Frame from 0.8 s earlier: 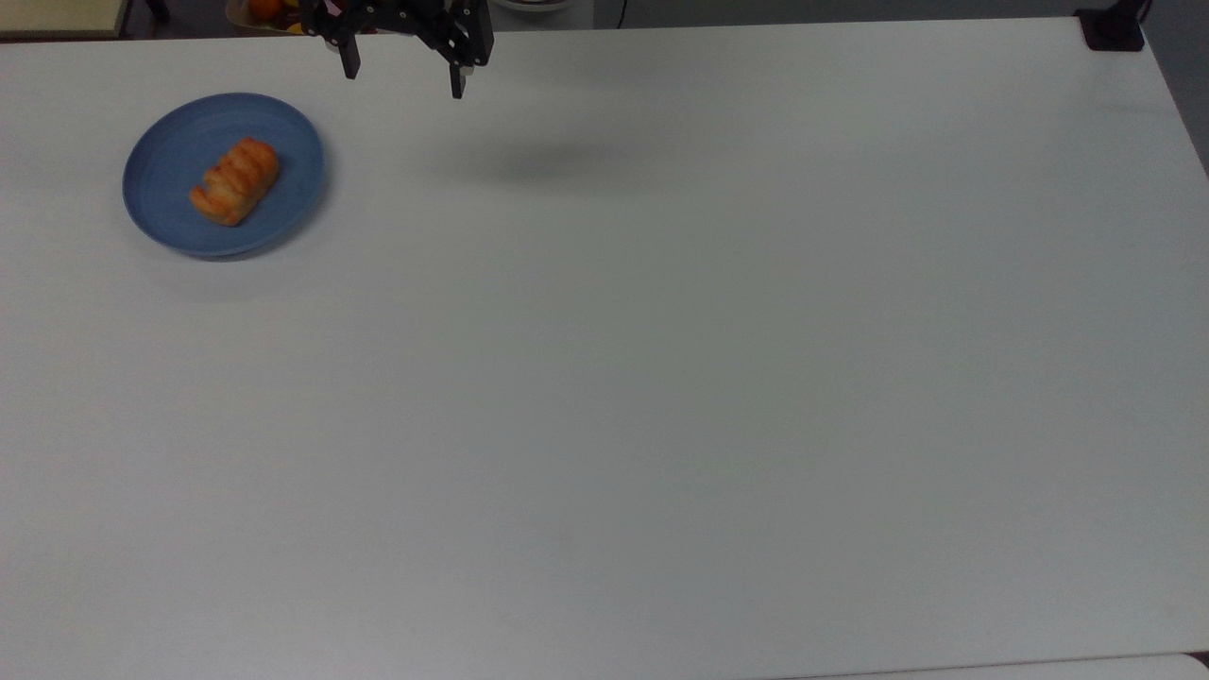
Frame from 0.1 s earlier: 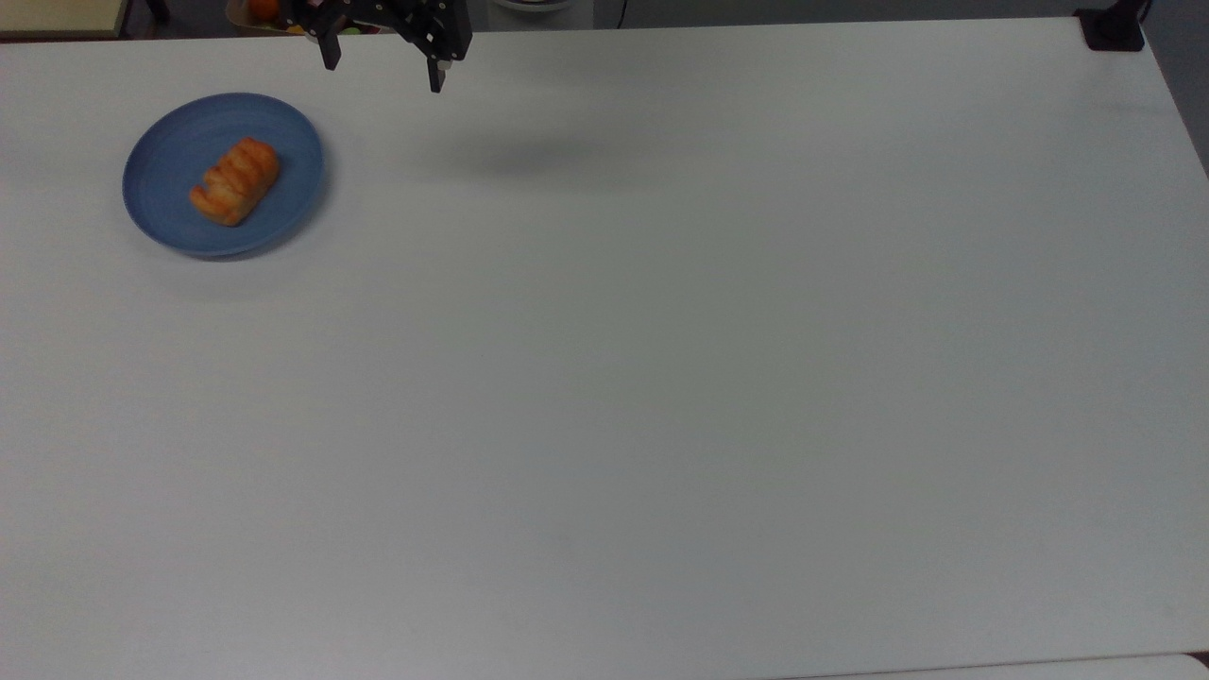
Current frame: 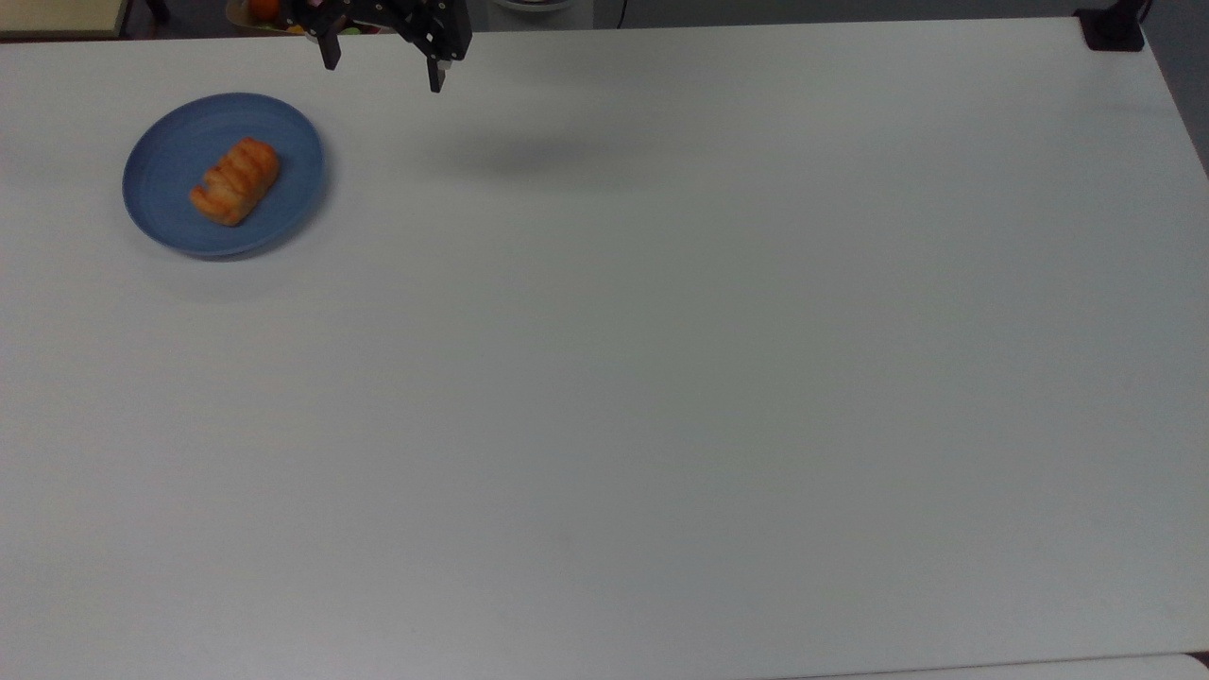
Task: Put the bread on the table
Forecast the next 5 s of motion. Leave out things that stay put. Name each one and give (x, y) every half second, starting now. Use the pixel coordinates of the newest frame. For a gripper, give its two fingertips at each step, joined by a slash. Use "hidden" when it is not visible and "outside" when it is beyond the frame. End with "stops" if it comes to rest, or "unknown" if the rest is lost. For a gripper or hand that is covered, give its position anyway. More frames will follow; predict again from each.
golden bread pastry: (234, 181) (234, 181) (234, 181) (234, 181) (234, 181) (234, 182) (229, 183) (201, 152) (241, 132) (374, 123) (562, 124)
gripper: (337, 63)/(431, 84) (249, 45)/(338, 72) (172, 44)/(254, 73) (194, 112)/(269, 141) (213, 155)/(281, 187) (212, 175)/(259, 200) (230, 190)/(239, 195) (200, 159)/(209, 163) (228, 122)/(238, 126) (363, 120)/(374, 122) (562, 124)/(572, 124)

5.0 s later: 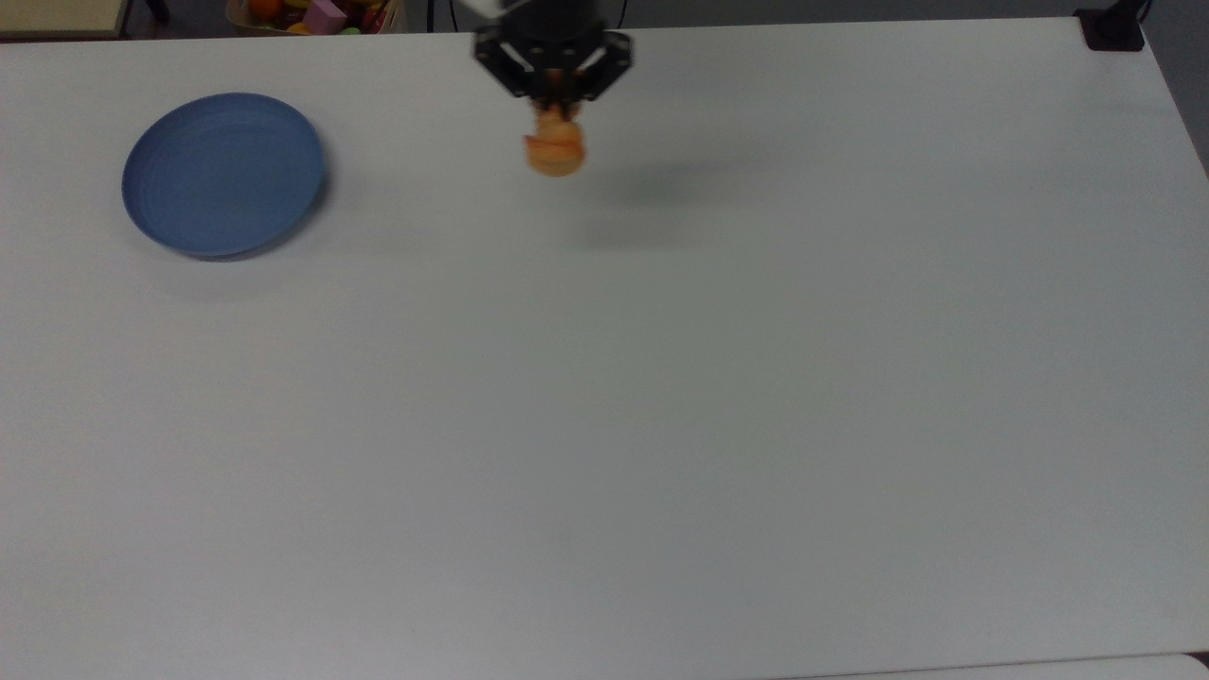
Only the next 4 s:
golden bread pastry: (555, 125) (753, 91) (848, 130) (842, 176) (832, 177) stops
gripper: (555, 124)/(565, 125) (750, 92)/(763, 92) (838, 139)/(852, 139) (831, 193)/(851, 192) (813, 192)/(872, 189) (809, 192)/(877, 189) (809, 192)/(878, 189) (794, 175)/(874, 176) (628, 99)/(722, 113)

